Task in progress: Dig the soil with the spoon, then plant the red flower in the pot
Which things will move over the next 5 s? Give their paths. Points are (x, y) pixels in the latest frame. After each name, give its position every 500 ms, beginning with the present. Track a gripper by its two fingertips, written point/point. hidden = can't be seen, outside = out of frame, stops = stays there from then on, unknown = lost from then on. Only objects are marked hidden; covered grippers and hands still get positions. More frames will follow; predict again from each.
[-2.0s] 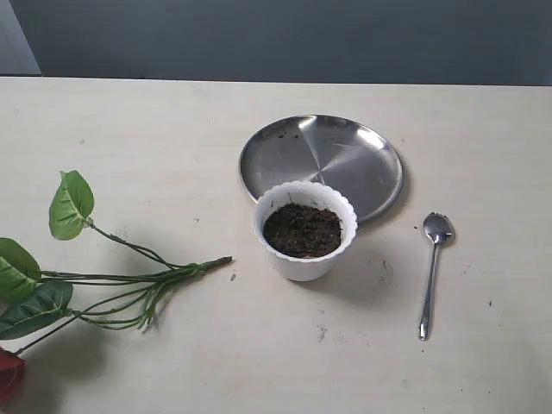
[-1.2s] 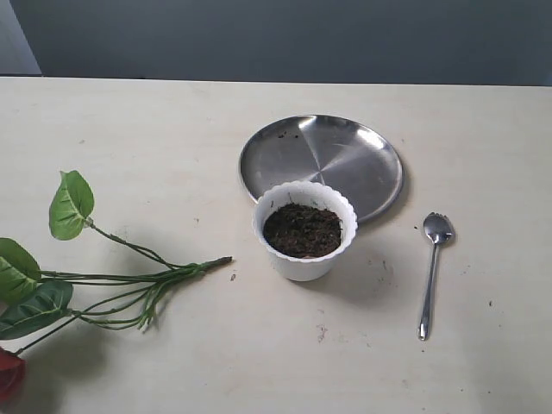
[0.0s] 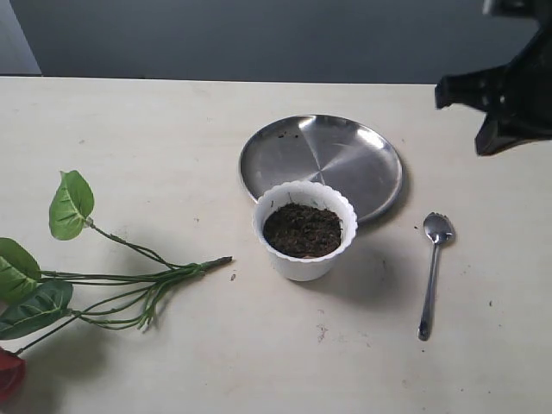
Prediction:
metal spoon: (433, 269) (433, 269) (433, 269) (433, 269) (433, 269) (433, 269) (433, 269) (433, 269) (433, 269) (433, 269) (437, 247)
robot's right gripper: (482, 148)/(482, 148) (442, 243)/(475, 251) (427, 262)/(457, 271) (412, 253)/(441, 263) (416, 266)/(445, 276) (416, 268)/(446, 277) (416, 268)/(446, 277) (417, 267)/(447, 275) (418, 265)/(448, 274) (416, 260)/(445, 268) (425, 276)/(440, 280)

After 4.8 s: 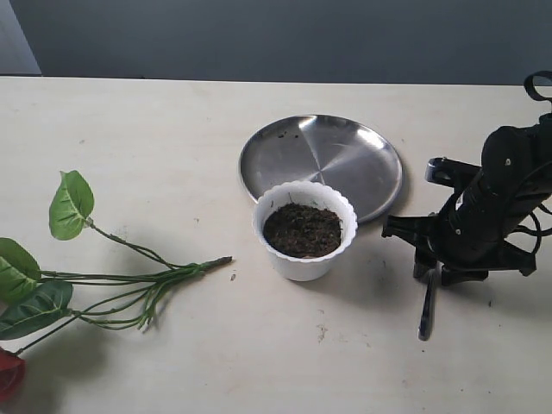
metal spoon: (433, 269) (444, 213) (455, 158) hidden hidden hidden (361, 178) (353, 179) (359, 183) (363, 166) (371, 184)
robot's right gripper: (417, 271)/(446, 279) (434, 285)/(438, 286) (456, 183)/(460, 182) (432, 97)/(431, 93) (352, 116)/(350, 113) (373, 155)/(370, 152) (367, 179)/(364, 176) (359, 183)/(356, 180) (369, 182)/(366, 180) (363, 159)/(360, 156) (409, 190)/(408, 187)

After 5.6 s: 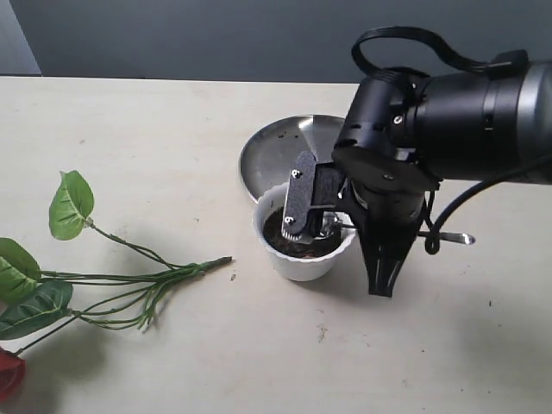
metal spoon: (384, 231) (365, 144) (338, 128) (331, 155) (325, 166) stops
red flower with green leaves: (69, 285) (69, 285) (69, 285) (69, 285) (69, 285) (69, 285) (69, 285) (69, 285) (67, 285) (66, 285) (55, 262)
robot's right gripper: (388, 235)/(388, 231) (371, 152)/(373, 150) (338, 136)/(340, 134) (337, 163)/(339, 162) (332, 164)/(339, 159) (315, 105)/(322, 99) (207, 189)/(212, 158) (171, 270)/(172, 237) (173, 287)/(175, 255) (160, 298)/(162, 266) (160, 295)/(161, 283)

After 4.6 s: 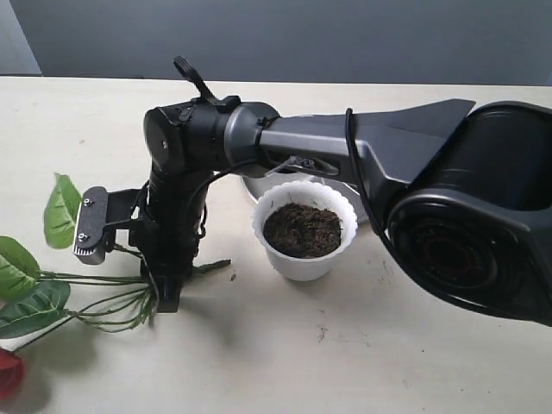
red flower with green leaves: (66, 285) (53, 257) (110, 61) (278, 7) (359, 7) (366, 8) (362, 31) (349, 69) (333, 81) (317, 92) (307, 103)
robot's right gripper: (159, 298)/(160, 272) (155, 292)/(156, 280) (128, 94)/(137, 84) (307, 46)/(323, 41) outside outside (343, 95)/(358, 89) (314, 161)/(326, 155) (303, 162)/(314, 158) (297, 180)/(308, 176) (294, 199)/(304, 194)

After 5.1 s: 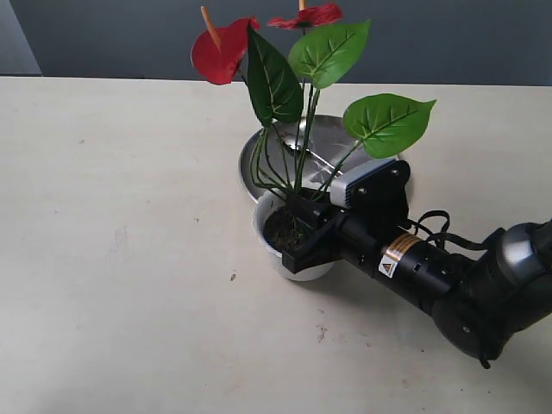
red flower with green leaves: (305, 105) (299, 107) (291, 109) (274, 110) (277, 110) (288, 124) stops
robot's right gripper: (293, 199)/(304, 194) (288, 203)/(299, 197) (281, 207)/(299, 197) (281, 208)/(299, 198) (274, 208)/(303, 192) (301, 189)/(332, 176) (384, 137)/(388, 136) (419, 184)/(419, 184) (452, 130)/(452, 130) outside outside

